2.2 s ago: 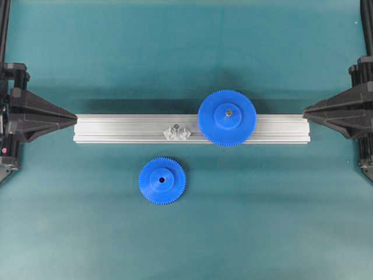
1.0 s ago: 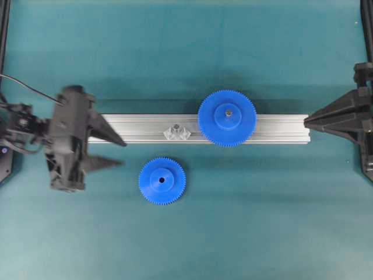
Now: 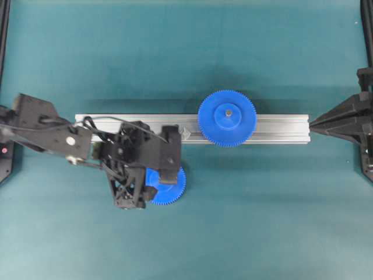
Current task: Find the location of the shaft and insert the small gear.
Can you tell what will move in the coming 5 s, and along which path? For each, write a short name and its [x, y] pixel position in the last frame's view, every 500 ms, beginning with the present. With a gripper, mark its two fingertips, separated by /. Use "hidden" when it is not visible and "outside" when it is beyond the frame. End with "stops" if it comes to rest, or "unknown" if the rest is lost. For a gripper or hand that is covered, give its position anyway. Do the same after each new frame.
small blue gear: [162, 181] [162, 181] [162, 181] [162, 181] [162, 181] [162, 181] [162, 181] [161, 180] [162, 167] [169, 145] [175, 136]
robot's left gripper: [169, 156]/[166, 195] [174, 164]/[170, 201] [174, 163]/[171, 200] [174, 161]/[172, 197] [174, 162]/[172, 199] [176, 163]/[174, 200] [174, 166]/[173, 199] [170, 168]/[168, 195] [171, 158]/[170, 187] [180, 120]/[179, 150] [189, 116]/[188, 144]
robot's right gripper: [314, 124]/[314, 118] [315, 122]/[315, 116] [317, 120]/[317, 114] [318, 120]/[318, 114] [318, 120]/[318, 114] [318, 121]/[318, 114] [318, 121]/[318, 115] [318, 122]/[318, 116] [319, 123]/[319, 117] stops

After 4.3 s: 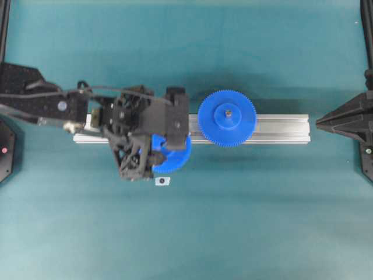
small blue gear: [166, 148] [173, 139] [179, 131] [182, 129] [182, 129] [180, 129] [173, 127] [177, 127] stops
robot's left gripper: [177, 133]/[176, 162] [186, 116]/[185, 144] [193, 112]/[192, 140] [188, 109]/[188, 136] [182, 108]/[181, 135] [177, 107]/[176, 134] [180, 104]/[179, 132] [188, 106]/[187, 134] [190, 106]/[189, 133] [191, 102]/[190, 136] [196, 85]/[195, 122]

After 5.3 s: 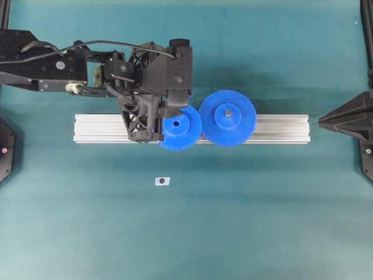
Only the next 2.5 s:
robot's left gripper: [193, 95]/[193, 111] [187, 116]/[187, 118] [196, 110]/[196, 112] [180, 127]/[180, 130] [157, 125]/[157, 127] [147, 124]/[147, 127]

